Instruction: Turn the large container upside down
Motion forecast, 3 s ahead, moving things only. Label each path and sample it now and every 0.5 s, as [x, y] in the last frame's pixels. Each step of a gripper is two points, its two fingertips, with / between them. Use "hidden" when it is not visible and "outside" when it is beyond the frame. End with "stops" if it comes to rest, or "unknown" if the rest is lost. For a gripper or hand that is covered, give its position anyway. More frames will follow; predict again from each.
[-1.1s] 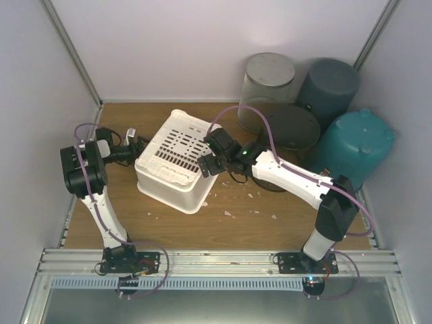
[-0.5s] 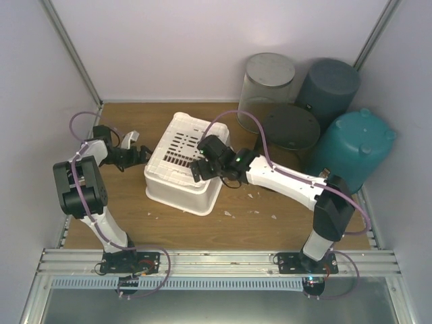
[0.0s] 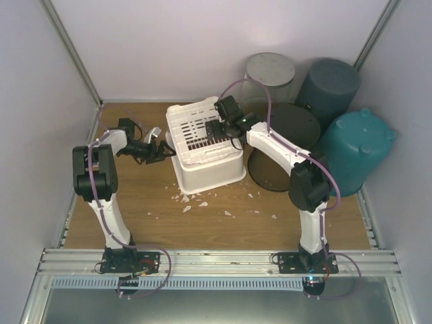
large white slotted plastic container: [205, 146] [207, 140] [204, 136] [210, 138] [214, 138] stops
light grey cylindrical bin: [266, 93] [266, 93] [267, 93] [271, 92] [274, 92] stops
robot's left gripper: [165, 159]/[176, 154] [166, 139]/[177, 133] [169, 127]/[180, 121] [170, 129]/[182, 123] [177, 127]/[189, 122] [146, 108]/[161, 105] [119, 122]/[144, 126]
robot's right gripper: [207, 131]/[230, 127] [210, 130]/[233, 125] [210, 130]/[232, 125] [212, 132]/[233, 124] [207, 130]/[227, 122] [201, 111]/[222, 101] [271, 108]/[304, 101]

